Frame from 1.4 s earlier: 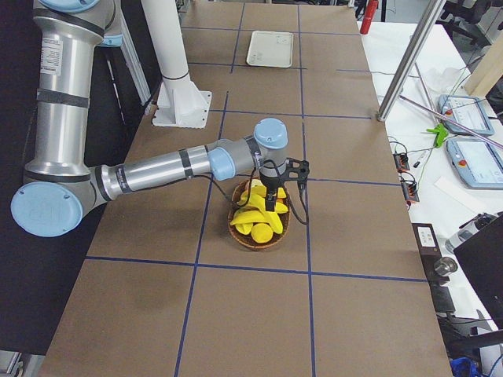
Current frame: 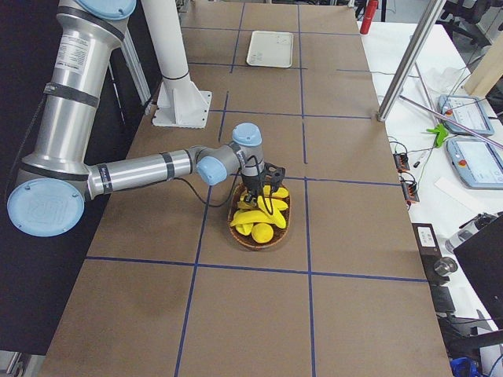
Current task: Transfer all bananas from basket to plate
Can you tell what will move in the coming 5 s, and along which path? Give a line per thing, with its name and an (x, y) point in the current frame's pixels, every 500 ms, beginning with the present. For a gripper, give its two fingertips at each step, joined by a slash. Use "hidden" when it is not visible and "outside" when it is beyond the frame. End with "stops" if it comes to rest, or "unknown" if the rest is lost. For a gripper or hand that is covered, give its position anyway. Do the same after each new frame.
yellow banana: (270, 211) (275, 183) (279, 155) (283, 127) (286, 97) (287, 78) (286, 71) (285, 66) (283, 64) stops
robot's left gripper: outside outside outside/(286, 4) (295, 11)/(292, 17) (289, 33)/(290, 37) (283, 50)/(292, 50) (280, 56)/(292, 55) (280, 59)/(292, 57) (280, 62)/(292, 60) (278, 63)/(291, 62) (277, 66)/(287, 65)
robot's right gripper: (259, 199)/(256, 206) (269, 185)/(267, 192) (283, 152)/(282, 160) (276, 123)/(276, 131) (276, 94)/(276, 101) (275, 70)/(275, 78) (274, 64)/(274, 71) (273, 61)/(273, 68) (271, 57)/(271, 65) stops

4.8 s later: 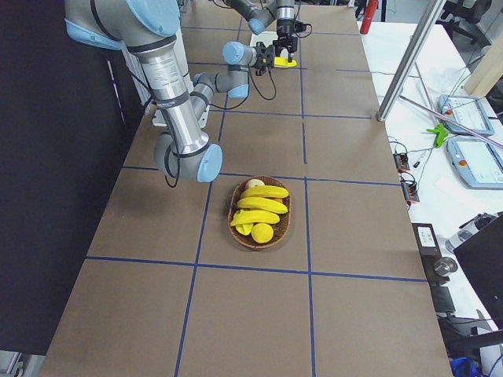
yellow banana: (281, 62) (280, 62) (279, 61) (278, 61) (279, 61) (280, 57) (277, 48) (276, 34) stops
robot's left gripper: (278, 65)/(289, 64) (277, 67)/(286, 67) (279, 68)/(283, 68) (279, 68)/(283, 68) (280, 68)/(284, 68) (283, 63)/(287, 63) (281, 53)/(284, 53) (278, 38)/(281, 39) (278, 34)/(280, 36) (279, 33)/(282, 36) (281, 29)/(287, 32)
robot's right gripper: (268, 57)/(268, 65) (268, 57)/(268, 64) (266, 57)/(267, 65) (264, 54)/(265, 67) (262, 49)/(263, 70) (266, 67)/(265, 87) (272, 108)/(271, 126) (272, 145)/(275, 163) (272, 155)/(275, 173) stops

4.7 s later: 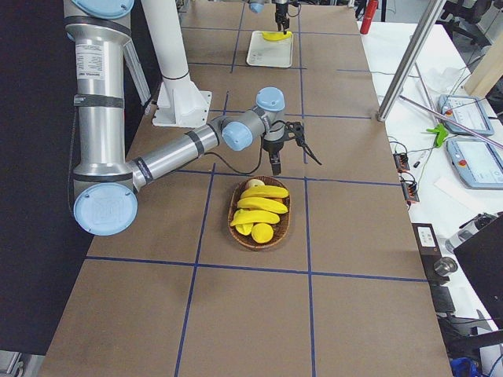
yellow banana: (255, 218) (255, 218) (255, 218) (255, 218) (255, 218) (256, 218) (259, 218) (264, 219) (275, 207) (288, 173) (299, 140)
robot's left gripper: (279, 32)/(283, 36) (284, 27)/(290, 30) (287, 26)/(293, 28) (286, 28)/(292, 29) (286, 28)/(292, 29) (286, 28)/(292, 29) (286, 27)/(292, 28) (286, 27)/(292, 28) (286, 27)/(292, 28) (285, 31)/(291, 32) (289, 35)/(294, 35)
robot's right gripper: (272, 155)/(276, 174) (269, 164)/(274, 183) (256, 190)/(262, 209) (250, 203)/(255, 223) (247, 211)/(252, 228) (246, 212)/(250, 227) (247, 218)/(249, 227) (249, 216)/(252, 225) (264, 217)/(266, 226) (280, 186)/(282, 196) (286, 136)/(288, 145)

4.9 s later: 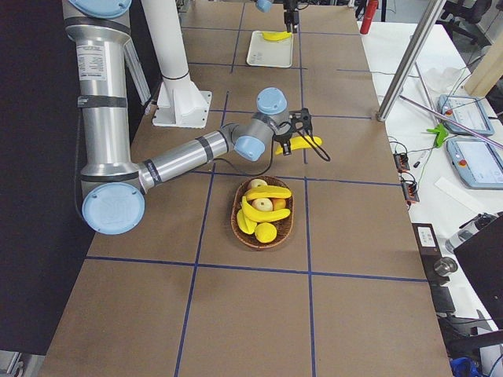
yellow banana: (299, 143) (297, 118) (294, 93) (292, 73) (290, 70) (288, 67) (287, 66) (287, 66) (286, 65) (285, 58) (284, 48)
robot's left gripper: (288, 34)/(294, 35) (291, 41)/(299, 40) (290, 50)/(300, 48) (287, 61)/(299, 57) (284, 70)/(296, 65) (283, 73)/(295, 68) (287, 74)/(292, 72) (288, 74)/(293, 72) (288, 74)/(293, 73) (289, 67)/(294, 66) (286, 52)/(290, 53)
robot's right gripper: (286, 143)/(288, 151) (283, 104)/(284, 112) (280, 81)/(281, 89) (278, 71)/(278, 79) (275, 67)/(276, 75) (273, 65)/(274, 73) (273, 64)/(273, 72) (271, 58)/(272, 77) (274, 67)/(275, 87) (283, 90)/(281, 109) (286, 114)/(286, 132)

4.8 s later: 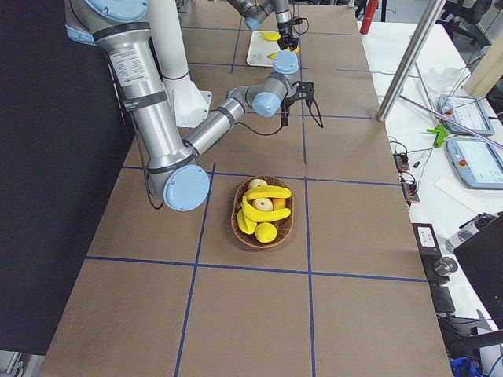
yellow banana: (284, 53) (284, 41) (284, 33) (282, 34) (279, 40) stops
robot's left gripper: (287, 59)/(292, 59) (285, 45)/(289, 46) (287, 37)/(290, 39) (284, 36)/(288, 37) (282, 37)/(287, 38) (278, 34)/(285, 37) stops
robot's right gripper: (286, 105)/(285, 124) (285, 119)/(286, 137) (284, 120)/(284, 138) (283, 120)/(284, 138) (283, 121)/(283, 139) (285, 122)/(285, 140) (278, 144)/(282, 162) (260, 181)/(265, 200) (260, 198)/(260, 218) (257, 203)/(254, 220) (254, 208)/(252, 223)

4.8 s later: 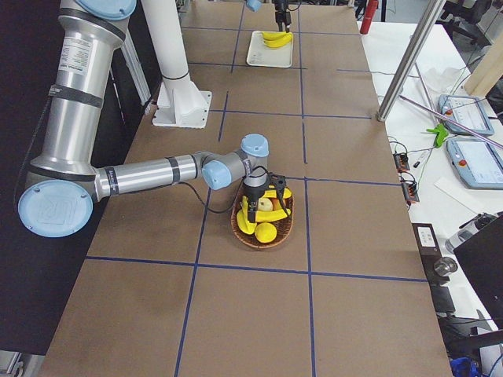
curved yellow banana: (263, 214) (263, 214) (263, 214) (263, 214) (264, 213) (270, 205) (282, 185) (287, 149) (292, 116) (288, 104) (286, 97)
robot's left gripper: (280, 33)/(287, 34) (280, 33)/(286, 34) (280, 33)/(286, 35) (279, 34)/(286, 36) (279, 35)/(286, 37) (279, 36)/(285, 38) (280, 39)/(285, 40) (284, 46)/(290, 46) (285, 52)/(293, 51) (286, 60)/(297, 59) (289, 67)/(303, 65)
robot's right gripper: (255, 206)/(252, 222) (253, 210)/(251, 224) (251, 211)/(250, 224) (251, 212)/(250, 224) (253, 214)/(253, 223) (261, 213)/(261, 221) (273, 188)/(274, 196) (287, 151)/(288, 159) (285, 121)/(285, 128) (279, 107)/(279, 113) (275, 98)/(275, 103)

